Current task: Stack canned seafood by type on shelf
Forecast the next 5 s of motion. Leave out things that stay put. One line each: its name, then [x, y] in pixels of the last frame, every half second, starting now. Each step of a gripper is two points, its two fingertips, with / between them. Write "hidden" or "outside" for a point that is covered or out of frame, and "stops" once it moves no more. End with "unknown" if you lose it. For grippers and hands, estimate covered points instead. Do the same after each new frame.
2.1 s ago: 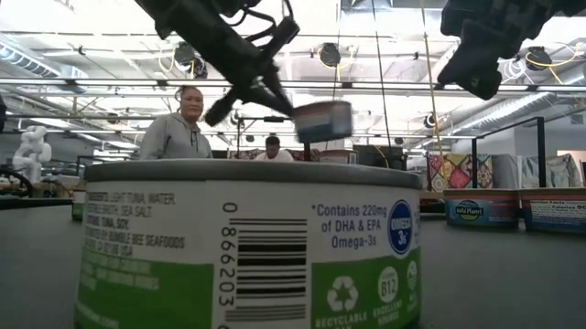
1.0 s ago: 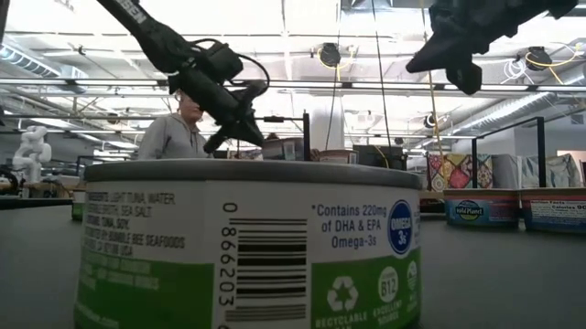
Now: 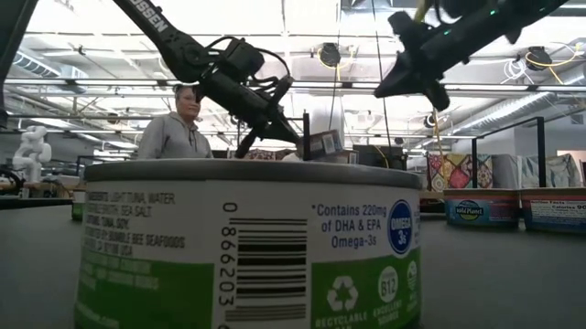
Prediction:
blue and pink seafood can: [322, 145] [328, 149] [331, 149] [333, 149] [333, 150] [336, 151] [340, 151] [342, 152] stops
robot's left gripper: [302, 143]/[302, 143] [306, 144]/[306, 144] [310, 145]/[310, 145] [314, 141]/[314, 141] [314, 140]/[314, 140] [314, 141]/[317, 138] [310, 142]/[315, 136] [306, 139]/[310, 133] [284, 129]/[289, 125] [288, 127]/[293, 123] [250, 126]/[254, 121]
robot's right gripper: [374, 97]/[374, 97] [359, 113]/[359, 113] [347, 114]/[347, 114] [338, 129]/[338, 129] [340, 136]/[340, 136] [349, 143]/[349, 143] [355, 147]/[355, 147] [356, 148]/[356, 148] [359, 144]/[359, 144] [359, 135]/[359, 135] [363, 107]/[363, 107]

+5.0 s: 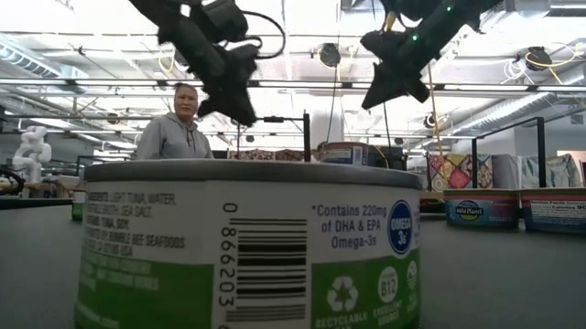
green and white tuna can: [249, 256] [249, 256] [249, 256] [249, 256] [249, 256] [249, 256] [249, 256] [249, 256] [288, 241] [318, 228] [316, 227]
robot's left gripper: [250, 126]/[254, 121] [230, 111]/[233, 106] [260, 97]/[262, 90] [258, 65]/[260, 53] [214, 58]/[213, 40] [217, 124]/[218, 106] [235, 128]/[236, 114] [260, 184]/[266, 161] [264, 207]/[266, 184] [270, 202]/[270, 201] [346, 142]/[346, 142]
robot's right gripper: [363, 107]/[363, 107] [353, 87]/[353, 87] [377, 71]/[377, 71] [443, 41]/[443, 41] outside outside outside outside outside outside outside

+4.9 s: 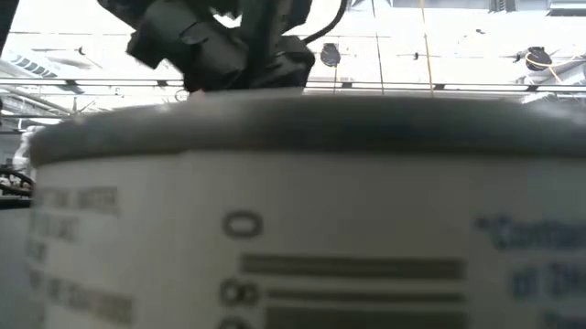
robot's left gripper: [330, 160]/[330, 160] [328, 149]/[331, 140] [308, 190]/[321, 163] [304, 206]/[315, 185] [319, 190]/[319, 189] [374, 134]/[374, 133] [396, 106]/[396, 106] [380, 118]/[380, 118] [414, 131]/[414, 131] [432, 148]/[432, 148] [430, 148]/[430, 148]
robot's right gripper: outside outside outside outside outside outside [516, 18]/[516, 18] [491, 51]/[492, 57] [485, 71]/[498, 96] [499, 106]/[516, 124] [488, 119]/[505, 134]

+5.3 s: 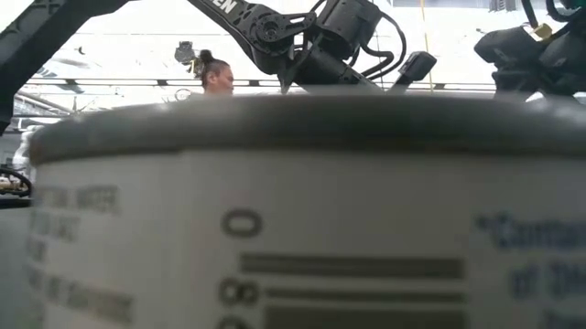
robot's left gripper: [429, 148]/[429, 148] [429, 148]/[429, 148] [437, 161]/[446, 151] [449, 143]/[458, 131] [443, 128]/[449, 115] [414, 96]/[417, 91] [392, 103]/[395, 99] [346, 96]/[349, 91] [349, 92]/[351, 87] stops
robot's right gripper: [486, 135]/[504, 150] [492, 154]/[503, 161] [488, 157]/[495, 161] [494, 161]/[501, 164] [504, 165]/[504, 165] [497, 151]/[497, 151] [496, 152]/[504, 157] [486, 163]/[514, 175] [489, 166]/[489, 166] [478, 146]/[478, 146] [480, 146]/[480, 146]

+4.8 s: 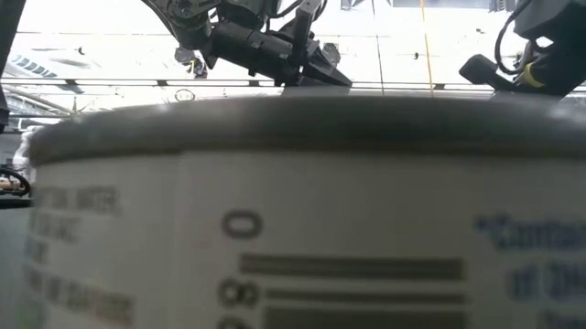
robot's right gripper: [477, 143]/[477, 143] [481, 145]/[481, 145] [456, 135]/[456, 135] [456, 93]/[456, 93] [499, 112]/[498, 113] [513, 132]/[499, 139] [565, 164]/[541, 171] [550, 170]/[537, 175] [536, 157]/[531, 161] [462, 97]/[478, 105] [437, 83]/[454, 95]

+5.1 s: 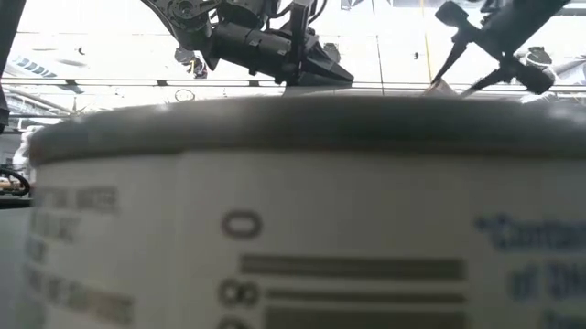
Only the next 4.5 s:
robot's right gripper: [436, 86]/[452, 100] [452, 125]/[465, 141] [460, 139]/[473, 155] [458, 154]/[475, 171] [453, 154]/[479, 177] [438, 141]/[470, 165] [425, 126]/[459, 143] [440, 133]/[441, 133] [451, 159]/[451, 159] [451, 172]/[451, 172]

